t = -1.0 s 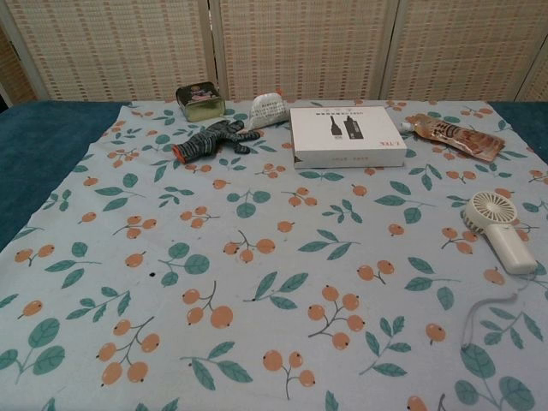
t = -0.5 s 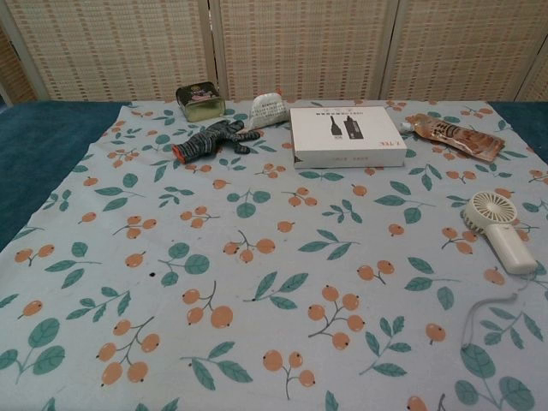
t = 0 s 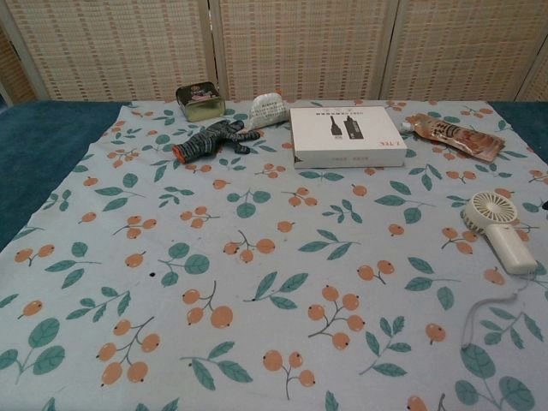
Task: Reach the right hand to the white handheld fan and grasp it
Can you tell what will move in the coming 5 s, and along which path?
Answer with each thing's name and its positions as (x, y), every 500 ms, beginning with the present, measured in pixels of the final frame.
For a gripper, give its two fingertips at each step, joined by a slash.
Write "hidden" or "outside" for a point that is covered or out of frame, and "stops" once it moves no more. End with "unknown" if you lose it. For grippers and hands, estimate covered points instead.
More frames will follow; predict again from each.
black robot gripper: (543, 206)/(546, 208) (521, 220)/(525, 222) (518, 225)/(522, 227) (516, 224)/(520, 226) (509, 222)/(513, 224) (504, 222)/(508, 225) (502, 222)/(507, 224) (505, 224)/(509, 226) (507, 225)/(511, 227) (506, 224)/(511, 226) (527, 200)/(531, 201)

